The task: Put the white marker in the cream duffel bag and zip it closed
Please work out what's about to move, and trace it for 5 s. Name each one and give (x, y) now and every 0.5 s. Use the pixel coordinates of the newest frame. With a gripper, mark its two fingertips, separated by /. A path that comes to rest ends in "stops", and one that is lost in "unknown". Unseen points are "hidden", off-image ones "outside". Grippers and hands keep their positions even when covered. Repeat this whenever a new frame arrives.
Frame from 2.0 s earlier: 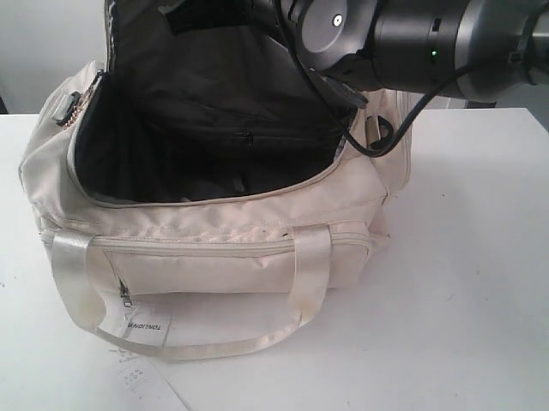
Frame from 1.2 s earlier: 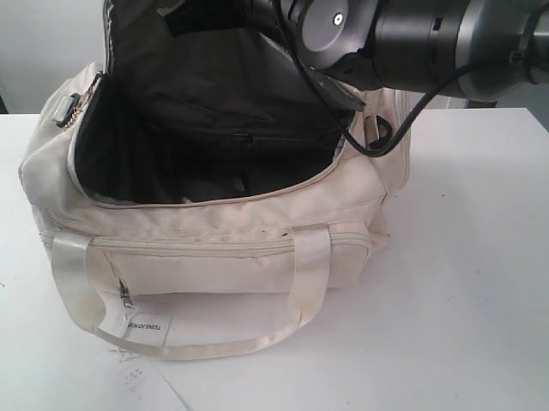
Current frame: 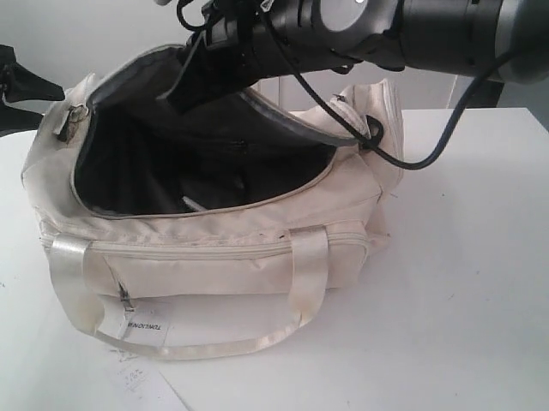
cream duffel bag: (212, 190) (211, 196) (210, 199) (210, 199) (210, 199) (210, 199) (210, 199) (210, 199) (204, 199) (202, 202) (201, 204)
left gripper: (64, 94)/(48, 120) (82, 107)/(77, 114) (82, 113)/(79, 119) (81, 111)/(78, 117) (81, 111)/(78, 117) (81, 111)/(78, 117) (81, 111)/(78, 117) (79, 111)/(76, 117) (70, 113)/(68, 118) (69, 115)/(66, 120) (65, 115)/(57, 129)
right gripper: (184, 86)/(196, 70) (189, 124)/(199, 111) (185, 189)/(199, 181) (84, 165)/(95, 151) (77, 170)/(90, 146) (70, 176)/(86, 141) (74, 178)/(90, 144) (75, 180)/(91, 146) (62, 161)/(75, 144) (69, 178)/(81, 156) (71, 177)/(81, 160)

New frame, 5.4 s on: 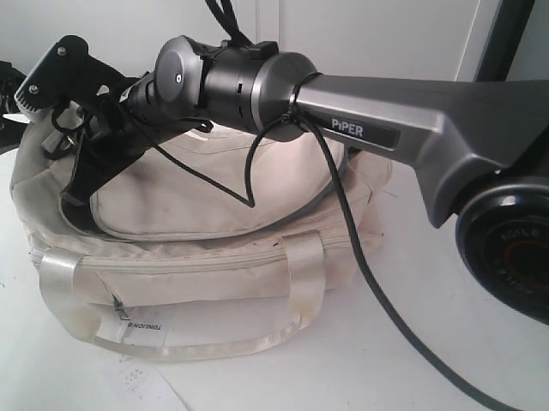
left gripper: (62, 116)/(50, 137) (75, 113)/(70, 122) (77, 110)/(75, 116) (77, 110)/(75, 116) (77, 110)/(75, 116) (77, 108)/(75, 114) (69, 106)/(66, 112) (66, 106)/(64, 112) stops
right gripper: (73, 176)/(81, 163) (73, 174)/(81, 163) (73, 174)/(81, 164) (75, 180)/(82, 171) (79, 182)/(85, 174) (80, 180)/(86, 173) (56, 190)/(67, 180) (53, 175)/(67, 160) (53, 170)/(67, 152) (55, 173)/(69, 156) (62, 184)/(73, 167)

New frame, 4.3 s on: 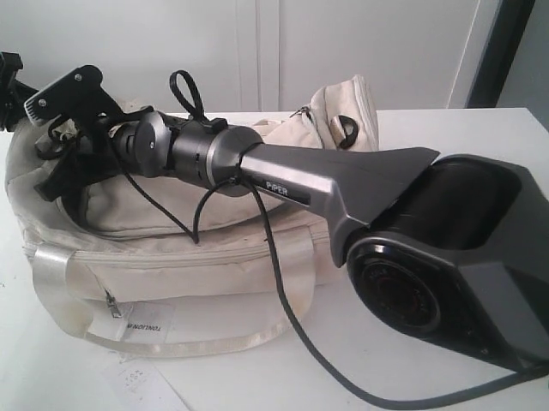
right gripper: (53, 170)/(67, 152) (60, 180)/(72, 163) (66, 191)/(77, 174) (65, 210)/(78, 191) (58, 192)/(71, 170) (63, 193)/(76, 168) (65, 192)/(76, 170) (56, 187)/(65, 173) (57, 189)/(63, 181) (58, 188)/(65, 182) (59, 192)/(66, 188)

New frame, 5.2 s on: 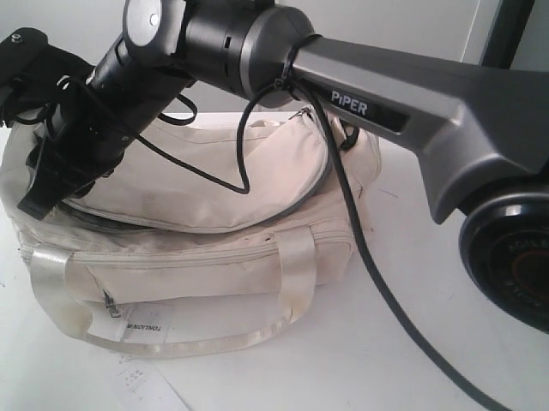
left gripper: (57, 100)/(55, 106) (57, 100)/(55, 106) (57, 100)/(55, 106) (50, 87)/(44, 102) outside (33, 152)/(29, 160) (37, 163)/(33, 174) (43, 170)/(40, 180) stops
right gripper: (60, 196)/(67, 192) (65, 202)/(72, 198) (69, 209)/(76, 204) (63, 205)/(70, 201) (58, 202)/(64, 198) (58, 205)/(65, 201) (58, 208)/(65, 204) (62, 214)/(69, 211) (66, 221)/(72, 217) (72, 222)/(79, 219) (71, 232)/(84, 224)

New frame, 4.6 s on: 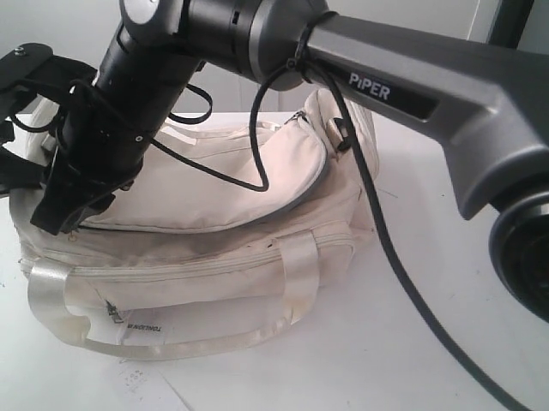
right gripper: (74, 223)/(81, 219) (70, 234)/(85, 225) (66, 246)/(88, 230) (63, 254)/(97, 234) (58, 267)/(100, 252) (65, 269)/(120, 253) (83, 261)/(92, 258) (76, 225)/(84, 224) (114, 239)/(122, 237) (131, 239)/(139, 238) (149, 245)/(157, 243)

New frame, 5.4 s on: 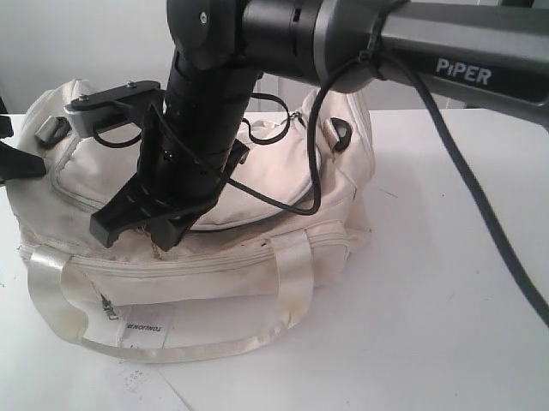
left gripper: (45, 163)/(45, 172) (45, 163)/(45, 172) (45, 163)/(45, 172) (45, 163)/(45, 172) (48, 163)/(47, 174) (84, 173)/(83, 199) (120, 183)/(119, 225) (142, 190)/(144, 233) (152, 204)/(153, 226) (153, 205)/(153, 217) (151, 196)/(151, 208)
right gripper: (161, 250)/(169, 248) (175, 248)/(182, 246) (197, 249)/(205, 248) (209, 238)/(217, 236) (221, 241)/(229, 239) (228, 246)/(236, 245) (235, 252)/(243, 250) (238, 253)/(245, 251) (234, 249)/(242, 247) (239, 243)/(247, 242) (250, 237)/(258, 235)

